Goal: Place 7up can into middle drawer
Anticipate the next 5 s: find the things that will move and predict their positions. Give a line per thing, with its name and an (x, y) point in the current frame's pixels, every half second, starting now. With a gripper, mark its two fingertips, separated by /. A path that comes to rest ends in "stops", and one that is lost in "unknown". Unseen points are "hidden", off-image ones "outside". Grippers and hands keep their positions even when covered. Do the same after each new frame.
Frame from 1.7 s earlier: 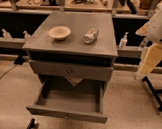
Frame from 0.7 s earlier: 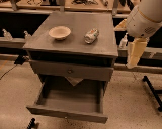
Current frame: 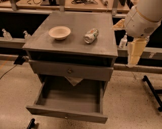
robot gripper with yellow fingers: (111, 29)/(130, 67) (104, 33)/(131, 63) (100, 33)/(133, 58) (99, 34)/(132, 58) (92, 36)/(127, 54) (83, 39)/(118, 50) (75, 40)/(108, 45) (71, 37)/(102, 40) (73, 34)/(99, 37) (76, 32)/(97, 35) (81, 33)/(97, 36)

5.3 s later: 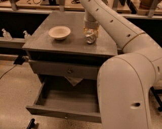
silver 7up can: (91, 36) (95, 33) (100, 30) (101, 31) (101, 31) (95, 28) (94, 35) (91, 42) (92, 53) (94, 64) (95, 78)
robot gripper with yellow fingers: (85, 34)/(97, 37) (89, 30)/(102, 35) (93, 27)/(107, 34) (94, 27)/(107, 35) (94, 27)/(108, 35) (88, 22)/(103, 32) (87, 30)/(100, 40) (85, 37)/(96, 47) (88, 47)/(97, 58) (91, 59)/(97, 70) (93, 74)/(97, 83)

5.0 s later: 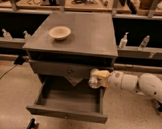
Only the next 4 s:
silver 7up can: (95, 78) (95, 82) (95, 91) (94, 92) (91, 95) (88, 98) (84, 100) (84, 100) (83, 99)
robot gripper with yellow fingers: (93, 74)/(97, 83) (93, 77)/(97, 86) (92, 87)/(98, 95) (92, 88)/(97, 96) (89, 92)/(94, 99) (85, 96)/(90, 101) (82, 98)/(87, 102) (81, 97)/(86, 102) (79, 97)/(85, 102)

